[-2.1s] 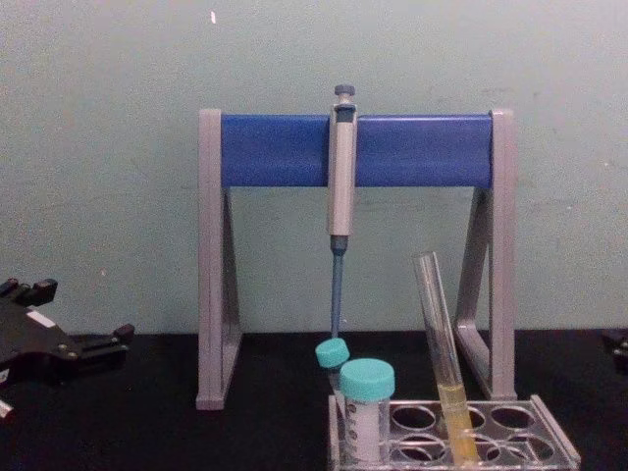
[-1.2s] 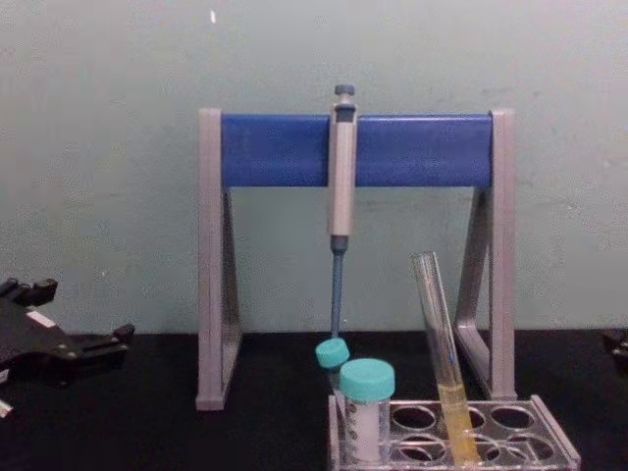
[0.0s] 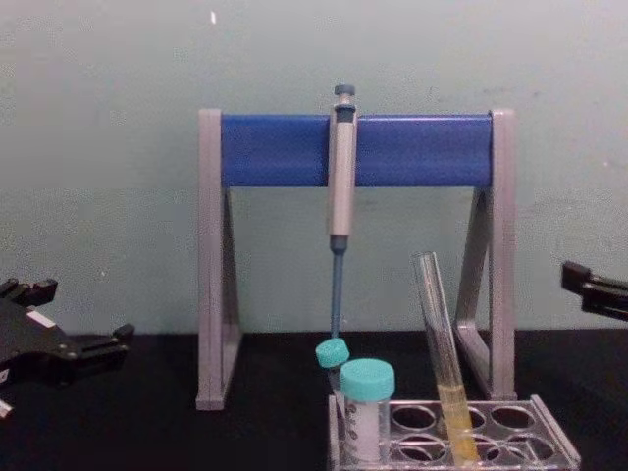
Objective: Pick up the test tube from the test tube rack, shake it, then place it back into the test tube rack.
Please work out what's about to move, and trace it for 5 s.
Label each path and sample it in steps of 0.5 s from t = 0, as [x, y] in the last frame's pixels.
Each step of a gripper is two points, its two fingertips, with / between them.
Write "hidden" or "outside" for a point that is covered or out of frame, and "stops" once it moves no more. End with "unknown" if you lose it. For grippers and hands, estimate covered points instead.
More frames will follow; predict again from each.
glass test tube with yellow liquid: [448, 371] [448, 371] [448, 371] [448, 371] [448, 371] [448, 371] [448, 371] [449, 371] [450, 370] [450, 362] [462, 288]
robot's right gripper: [570, 274]/outside [468, 289]/[526, 242] [415, 313]/[474, 272] [405, 324]/[463, 288] [404, 331]/[461, 296] [406, 328]/[463, 294] [409, 325]/[455, 297] [425, 316]/[444, 304] [430, 314]/[443, 306] [429, 314]/[442, 305] [449, 233]/[462, 227]

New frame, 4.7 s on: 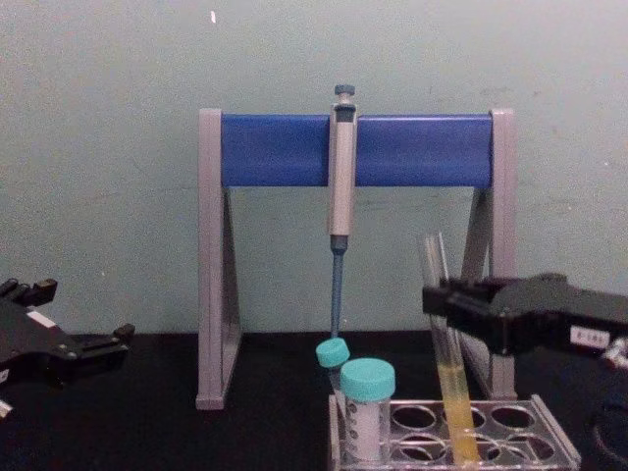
glass test tube with yellow liquid: [449, 354] [471, 243] [474, 227] [477, 210] [502, 220] [532, 237] [523, 226] [487, 198] [519, 238] [526, 227] [475, 192]
robot's right gripper: [430, 297]/[443, 290] [466, 181]/[480, 177] [482, 154]/[496, 150] [480, 151]/[495, 147] [467, 154]/[477, 152] [523, 200]/[534, 190] [510, 161]/[526, 150] [489, 135]/[502, 136] [515, 169]/[524, 168] [512, 171]/[525, 163] [470, 133]/[484, 131]

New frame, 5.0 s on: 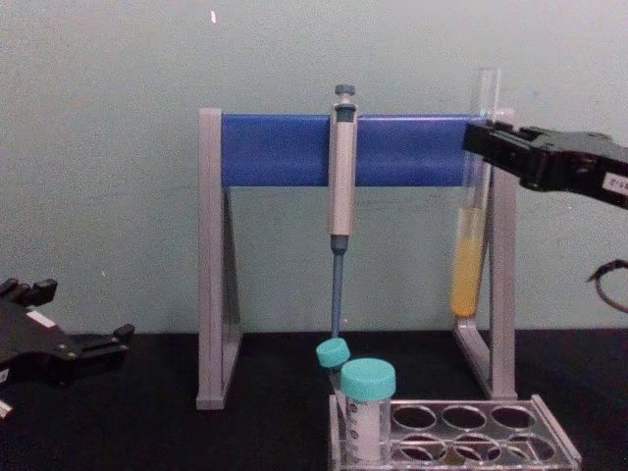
glass test tube with yellow liquid: [475, 192] [493, 203] [510, 213] [499, 211] [469, 211] [490, 227] [503, 217] [481, 210] [479, 217] [479, 242] [471, 282]
robot's right gripper: [470, 133]/[484, 131] [454, 145]/[464, 146] [507, 180]/[518, 173] [492, 152]/[507, 145] [456, 140]/[468, 138] [489, 176]/[500, 172] [503, 152]/[516, 147] [474, 149]/[487, 146] [475, 154]/[488, 150] [476, 181]/[488, 177] [465, 221]/[477, 216]

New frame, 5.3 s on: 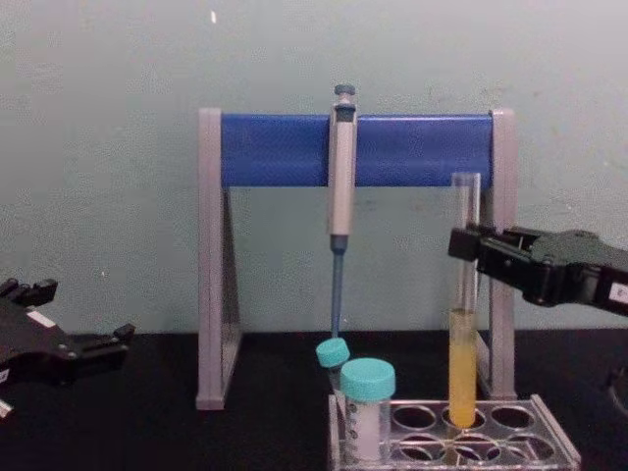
glass test tube with yellow liquid: [464, 301] [461, 325] [458, 349] [457, 358] [457, 363] [456, 368] [456, 367] [454, 368] stops
robot's right gripper: [456, 239]/[468, 233] [446, 266]/[458, 259] [444, 293]/[455, 286] [442, 304]/[453, 296] [443, 311]/[454, 304] [442, 312]/[453, 304] [443, 311]/[454, 303] [437, 313]/[455, 300] [424, 322]/[464, 293] [422, 325]/[469, 291] [422, 324]/[470, 289]

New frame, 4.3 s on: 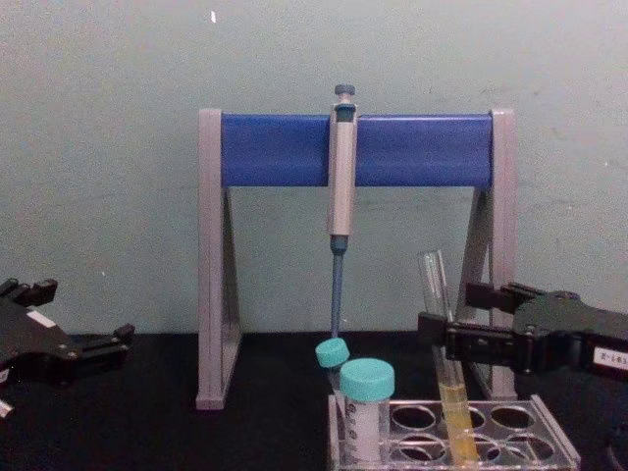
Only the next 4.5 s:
robot's right gripper: [422, 325]/[469, 291] [422, 325]/[469, 291] [446, 246]/[496, 220] [543, 198]/[624, 186] [562, 336]/outside [560, 354]/outside stops

